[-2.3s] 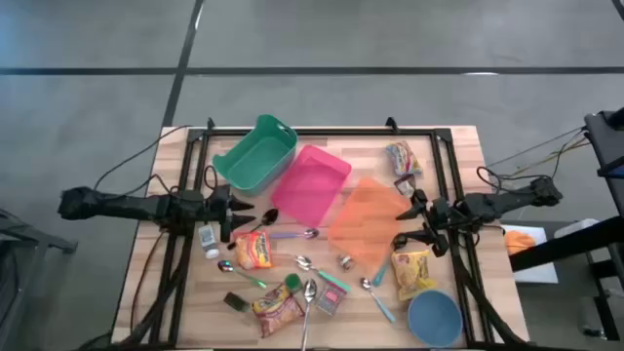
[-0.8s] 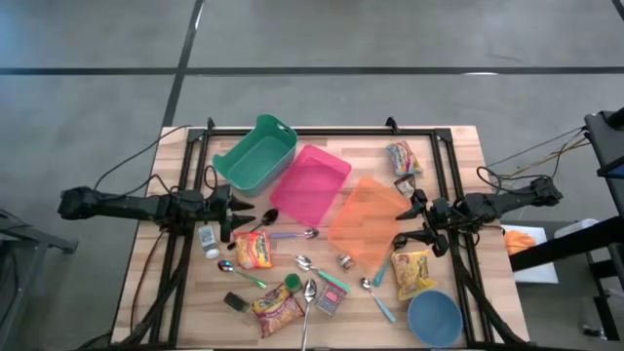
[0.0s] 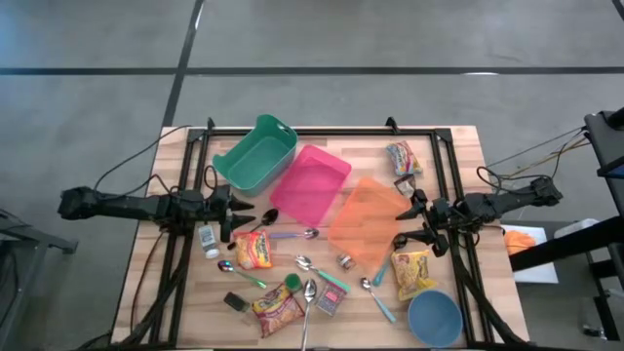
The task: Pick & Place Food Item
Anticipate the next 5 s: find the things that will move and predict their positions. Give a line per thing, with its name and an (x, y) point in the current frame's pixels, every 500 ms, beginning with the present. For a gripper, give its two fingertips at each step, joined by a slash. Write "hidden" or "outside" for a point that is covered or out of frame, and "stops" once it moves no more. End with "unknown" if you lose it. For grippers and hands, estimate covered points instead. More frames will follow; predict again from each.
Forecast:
robot's left gripper: (254, 208)/(255, 219) (254, 208)/(255, 219) (254, 207)/(255, 220) (255, 207)/(256, 214) (248, 220)/(251, 225) (250, 222)/(254, 231) (254, 229)/(258, 239) (255, 232)/(261, 241) (259, 235)/(263, 245) stops
robot's right gripper: (401, 235)/(395, 220) (401, 235)/(395, 220) (401, 235)/(395, 220) (401, 235)/(395, 220) (400, 235)/(395, 220) (400, 234)/(398, 217) (405, 216)/(401, 201) stops

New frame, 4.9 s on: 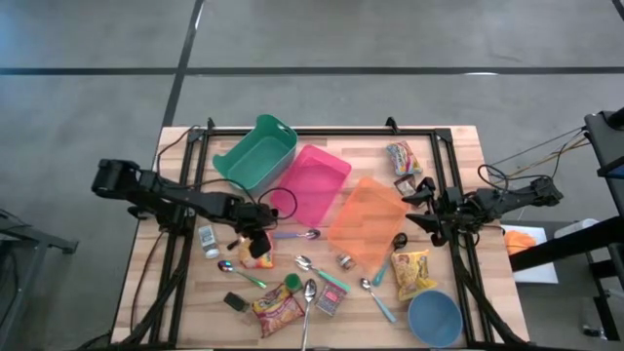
orange snack bag: (256, 249) (256, 248) (253, 253) (255, 243) (257, 233) (256, 214) (247, 188) (237, 167) (238, 163) (244, 166) (239, 171)
robot's left gripper: (263, 234)/(267, 244) (265, 239)/(266, 241) (262, 244)/(263, 245) (261, 234)/(262, 234) (263, 223)/(263, 224) (261, 207)/(262, 208) (243, 175)/(243, 176) (234, 156)/(234, 156) (234, 147)/(234, 147) (245, 151)/(246, 151) (243, 160)/(243, 160)

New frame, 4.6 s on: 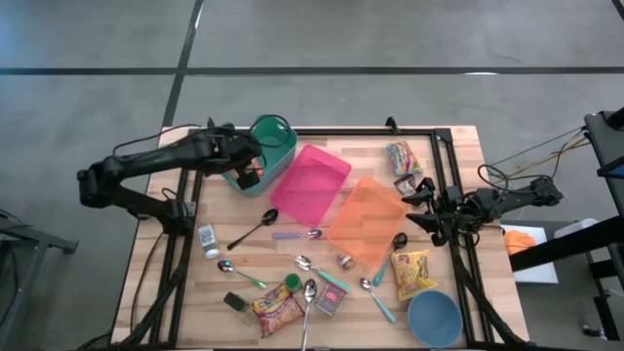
orange snack bag: (246, 167) (237, 173) (227, 176) (227, 179) stops
green plastic basket: (255, 156) (255, 156) (247, 163) (245, 164) stops
robot's left gripper: (247, 153)/(247, 154) (239, 162)/(240, 162) (238, 169)/(238, 170) (239, 171)/(239, 172) (237, 179)/(237, 179) (237, 178)/(238, 180) (237, 178)/(237, 179) (236, 176)/(238, 181) (234, 172)/(239, 183) (233, 168)/(240, 181) (227, 165)/(236, 178)

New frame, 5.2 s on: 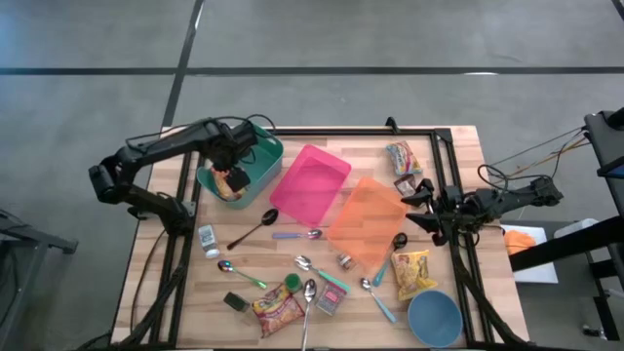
robot's left gripper: (223, 166)/(232, 178) (225, 166)/(235, 178) (232, 186)/(241, 200) (247, 213)/(254, 228) (253, 217)/(260, 232) (253, 214)/(257, 229) (253, 222)/(253, 237) (253, 218)/(256, 232) (257, 218)/(260, 232) (256, 224)/(259, 236) (258, 231)/(258, 231)

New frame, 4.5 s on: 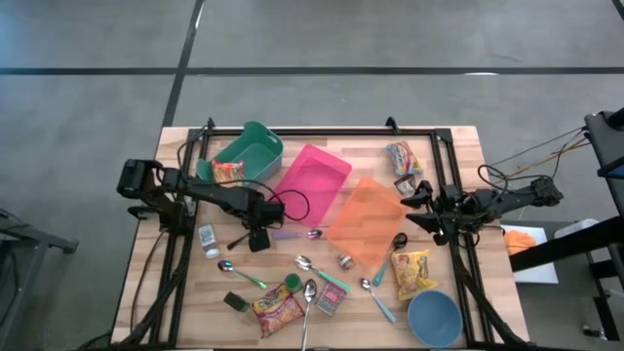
black spoon: (255, 227) (255, 229) (254, 230) (260, 222) (266, 214) (276, 203) (291, 186) (301, 175) (302, 179) stops
robot's left gripper: (256, 224)/(259, 236) (258, 231)/(258, 231) (259, 228)/(259, 228) (261, 226)/(261, 226) (266, 220)/(266, 220) (280, 200)/(280, 200) (298, 179)/(298, 179) (304, 169)/(304, 169) (303, 176)/(303, 176) stops

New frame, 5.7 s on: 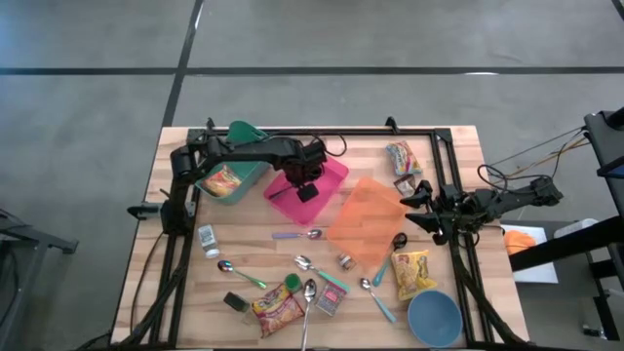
robot's left gripper: (300, 181)/(300, 181) (303, 182)/(303, 182) (300, 185)/(300, 185) (299, 184)/(299, 184) (293, 181)/(297, 189) (295, 173)/(301, 182) (296, 183)/(301, 194) (276, 201)/(282, 211) (275, 196)/(279, 208) stops
robot's right gripper: (404, 216)/(399, 203) (404, 216)/(399, 203) (404, 216)/(399, 203) (403, 216)/(398, 204) (403, 216)/(398, 204) (403, 216)/(398, 203) (406, 213)/(402, 200) (404, 190)/(404, 179) (397, 183)/(406, 177) (415, 203)/(429, 199) (406, 231)/(419, 227)

